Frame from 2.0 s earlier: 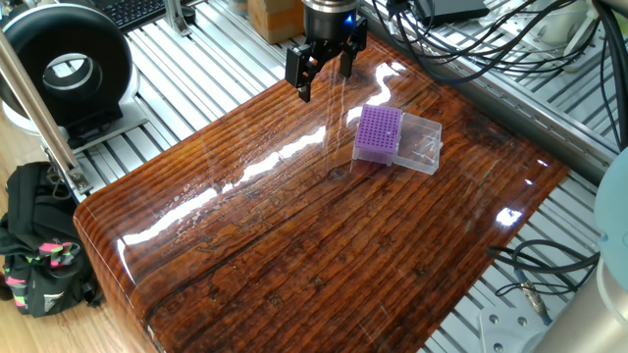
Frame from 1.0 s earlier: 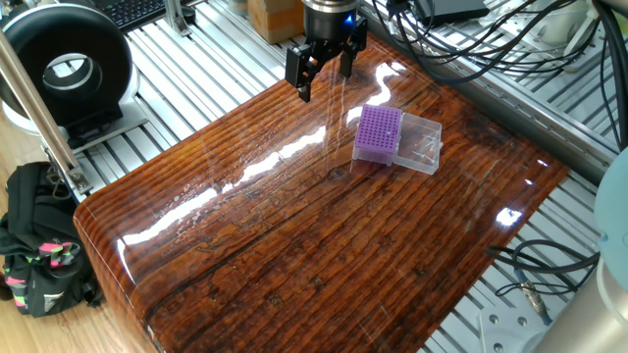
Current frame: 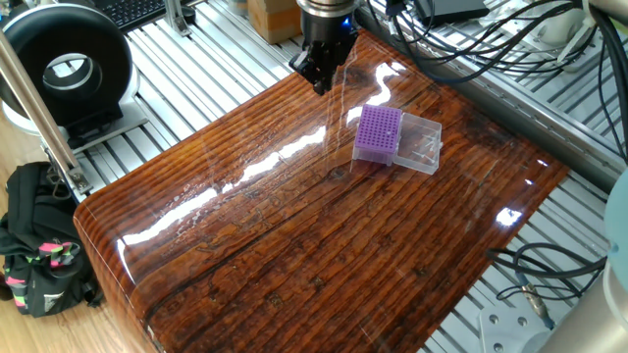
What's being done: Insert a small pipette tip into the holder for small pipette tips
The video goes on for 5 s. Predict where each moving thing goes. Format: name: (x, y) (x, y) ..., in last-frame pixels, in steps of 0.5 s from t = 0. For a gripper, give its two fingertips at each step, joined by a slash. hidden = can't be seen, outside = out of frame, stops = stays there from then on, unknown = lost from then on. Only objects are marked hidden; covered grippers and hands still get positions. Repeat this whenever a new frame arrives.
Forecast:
gripper: (320, 92)/(320, 91) (320, 91)/(321, 91) (321, 92)/(321, 92) (317, 97)/(318, 96) (311, 115)/(311, 115) (303, 132)/(304, 131) (297, 140)/(297, 140) (296, 141)/(297, 141) (301, 142)/(302, 141) (310, 139)/(310, 139) (313, 137)/(314, 136)

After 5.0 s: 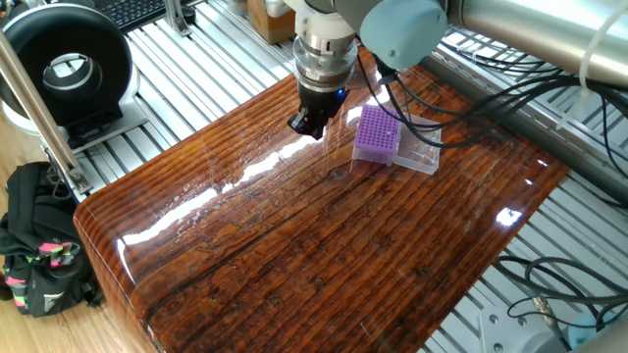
gripper: (313, 137)/(314, 137) (314, 138)/(314, 137) (312, 141)/(312, 141) (316, 142)/(316, 142) (308, 146)/(312, 143) (289, 140)/(296, 135) (275, 142)/(283, 137) (269, 144)/(280, 138) (269, 148)/(280, 142) stops

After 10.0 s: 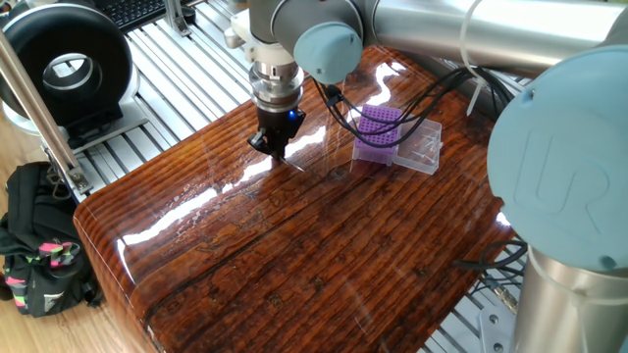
small clear pipette tip: (282, 159) (282, 159) (282, 159) (282, 160) (282, 158) (283, 140) (287, 108) (283, 109) stops
gripper: (273, 159)/(279, 154) (272, 159)/(279, 154) (273, 159)/(278, 155) (276, 157)/(276, 157) (276, 156)/(276, 156) (274, 145)/(275, 145) (278, 114)/(278, 114) (285, 99)/(285, 99) (274, 107)/(276, 105) (252, 123)/(252, 123) (243, 136)/(243, 136)

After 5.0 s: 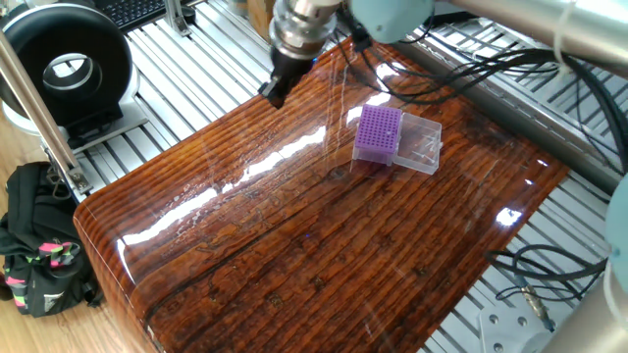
small clear pipette tip: (280, 111) (280, 111) (260, 152) (261, 150) (261, 150) (266, 149) (266, 149) (266, 149) (266, 149) (266, 149) hidden
gripper: (253, 121)/(253, 120) (244, 135)/(245, 134) (235, 144)/(235, 144) (248, 148)/(254, 145) (255, 145)/(258, 144) (255, 148)/(269, 141) (257, 147)/(273, 137) (239, 156)/(254, 151) (233, 161)/(247, 158) (236, 161)/(251, 157) (240, 161)/(255, 157)

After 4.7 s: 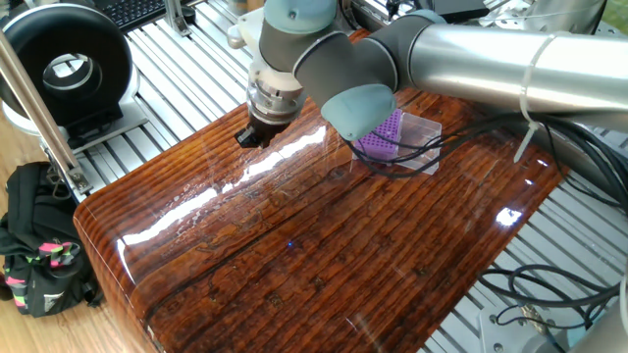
gripper: (240, 160)/(254, 157) (241, 163)/(255, 160) (237, 165)/(251, 162) (239, 166)/(251, 164) (244, 168)/(257, 165) (246, 170)/(259, 167) stops

